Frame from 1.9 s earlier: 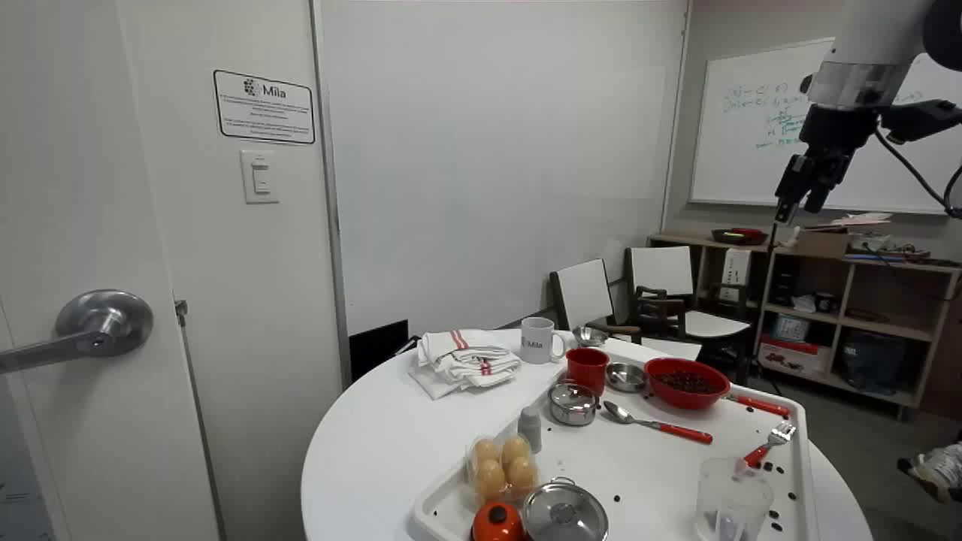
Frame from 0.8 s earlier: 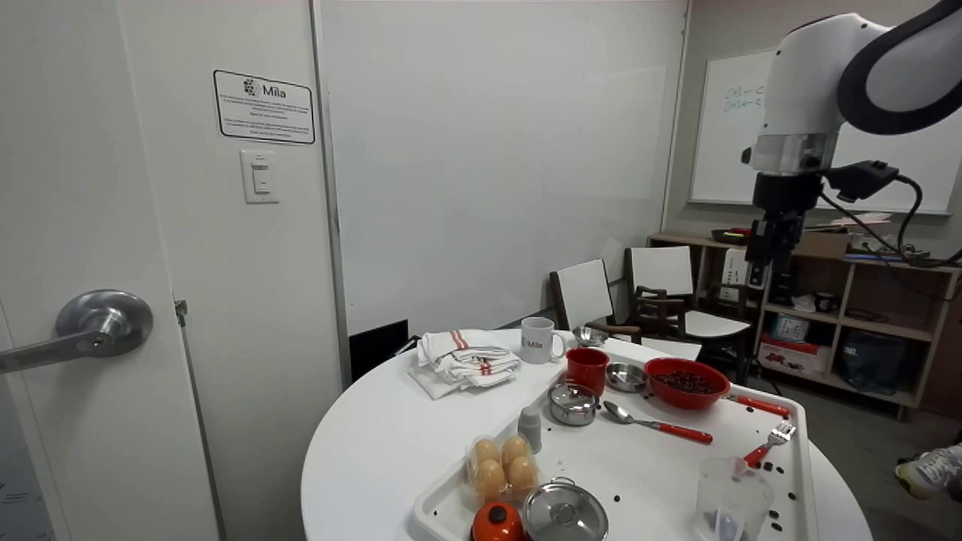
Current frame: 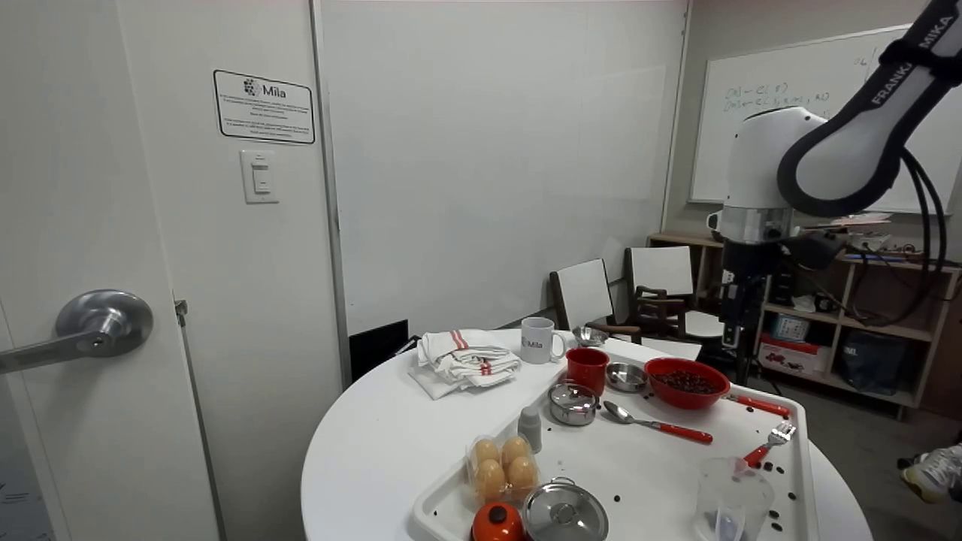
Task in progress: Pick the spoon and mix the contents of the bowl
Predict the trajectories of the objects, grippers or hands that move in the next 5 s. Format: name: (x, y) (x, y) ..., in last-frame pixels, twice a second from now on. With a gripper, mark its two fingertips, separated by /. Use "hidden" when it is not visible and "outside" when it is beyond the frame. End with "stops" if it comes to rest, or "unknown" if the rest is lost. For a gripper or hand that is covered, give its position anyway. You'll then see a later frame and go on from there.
red-handled spoon: (658, 425) (658, 425) (658, 425) (658, 425) (658, 425) (658, 425) (658, 425) (658, 425) (658, 424) (662, 417) (672, 385)
gripper: (744, 328)/(728, 346) (734, 351)/(723, 370) (715, 352)/(703, 370) (721, 375)/(713, 396) (714, 407)/(710, 428) (721, 422)/(712, 442) (705, 435)/(695, 455) (697, 440)/(691, 452) (692, 439)/(689, 443) (696, 436)/(694, 440) (704, 402)/(701, 405)

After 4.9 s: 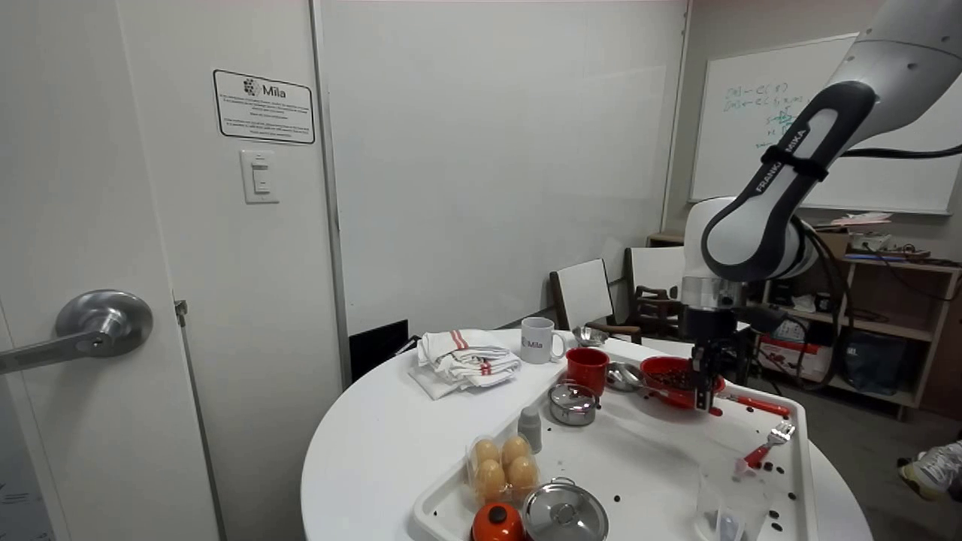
red-handled spoon: (670, 392) (685, 341) (694, 315) (698, 327) (704, 343) (711, 353) (711, 356) (697, 346) (673, 331) (647, 336) (637, 334)
gripper: (704, 409)/(701, 412) (715, 346)/(712, 349) (731, 308)/(728, 311) (732, 315)/(729, 319) (738, 337)/(733, 339) (748, 337)/(743, 339) (746, 343)/(741, 345) (733, 334)/(724, 334) (697, 323)/(686, 321) (658, 336)/(649, 332) (639, 334)/(632, 329)

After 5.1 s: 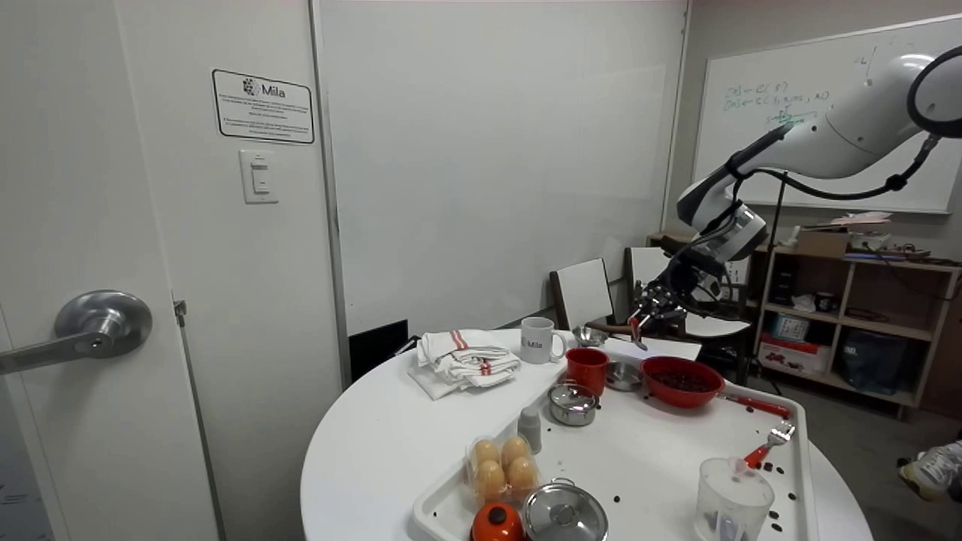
red-handled spoon: (636, 334) (646, 327) (662, 316) (676, 338) (689, 360) (700, 377) (687, 368) (671, 369) (685, 377) (690, 376) (692, 372)
gripper: (639, 333)/(632, 328) (651, 327)/(643, 322) (671, 309)/(663, 304) (686, 324)/(676, 320) (699, 356)/(688, 353) (716, 370)/(704, 366) (698, 362)/(688, 358) (680, 359)/(670, 355) (695, 367)/(683, 364) (715, 372)/(702, 370) (711, 366)/(699, 363)

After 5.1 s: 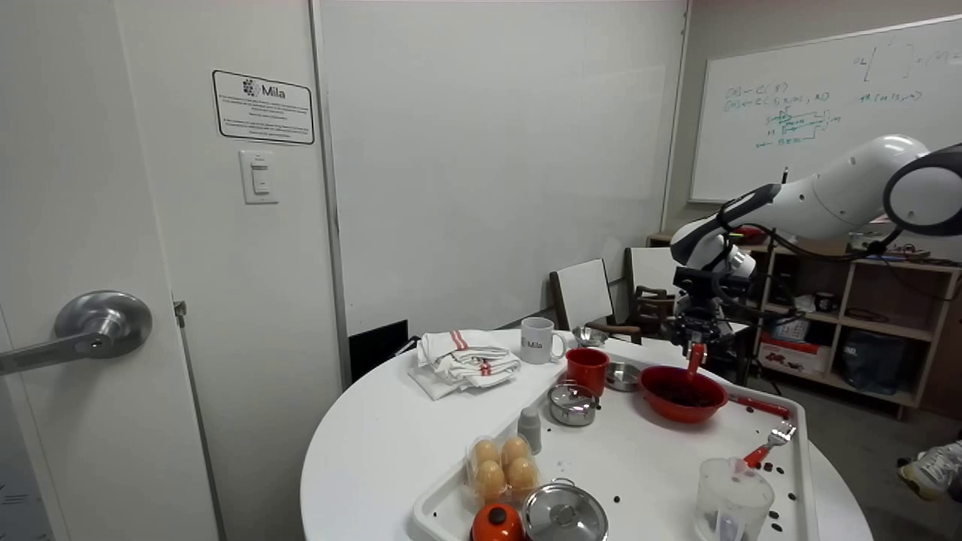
red-handled spoon: (693, 371) (666, 366) (673, 360) (680, 348) (680, 350) (682, 360) (685, 366) (689, 368) (693, 371) (678, 370) (667, 369)
gripper: (706, 364)/(694, 362) (680, 356)/(669, 355) (685, 357)/(673, 356) (696, 333)/(684, 330) (692, 335)/(680, 332) (691, 351)/(681, 349) (682, 352)/(671, 350) (681, 368)/(669, 365) (705, 364)/(694, 361) (697, 354)/(686, 351) (678, 364)/(666, 361)

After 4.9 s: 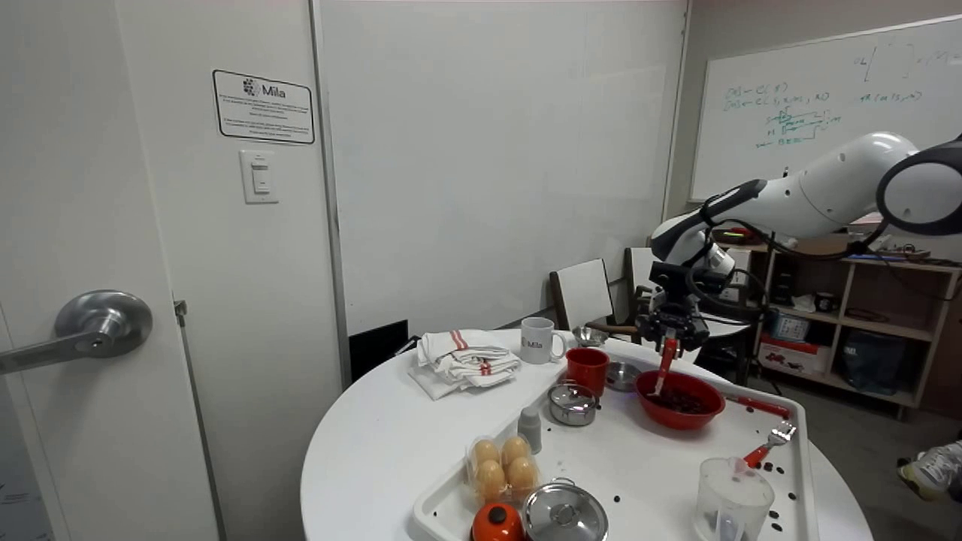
red-handled spoon: (664, 368) (681, 372) (697, 377) (682, 369) (668, 369) (684, 382) (700, 382) (692, 373) (675, 365) (674, 375) (693, 385)
gripper: (678, 361)/(667, 358) (696, 379)/(684, 377) (715, 369)/(703, 367) (701, 356)/(689, 353) (683, 361)/(671, 358) (701, 375)/(689, 373) (723, 375)/(710, 373) (713, 362)/(701, 359) (691, 353)/(680, 350) (687, 365)/(675, 363) (717, 386)/(705, 384)

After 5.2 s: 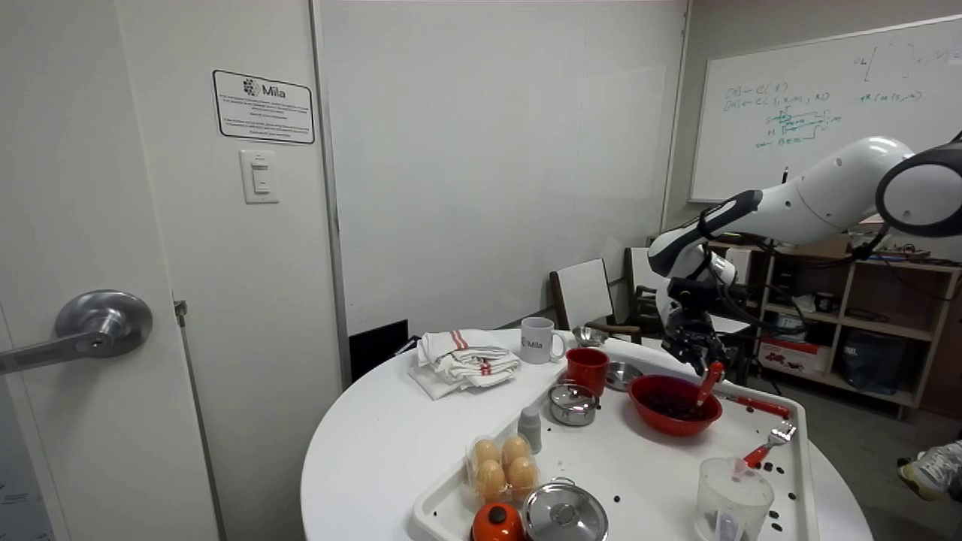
red-handled spoon: (703, 388) (691, 379) (675, 380) (680, 391) (709, 398) (693, 384) (675, 379) (668, 366) (675, 367) (675, 380) (674, 396)
red bowl of beans: (675, 404) (674, 399) (673, 399) (671, 404) (678, 409) (677, 401) (676, 399) (672, 397) (668, 391) (661, 395) (653, 401)
gripper: (724, 383)/(712, 381) (711, 372)/(700, 369) (692, 374)/(681, 371) (700, 386)/(688, 383) (736, 393)/(725, 390) (717, 380)/(706, 377) (693, 375)/(682, 371) (683, 361)/(673, 357) (691, 361)/(680, 357) (703, 378)/(692, 374) (697, 396)/(685, 392)

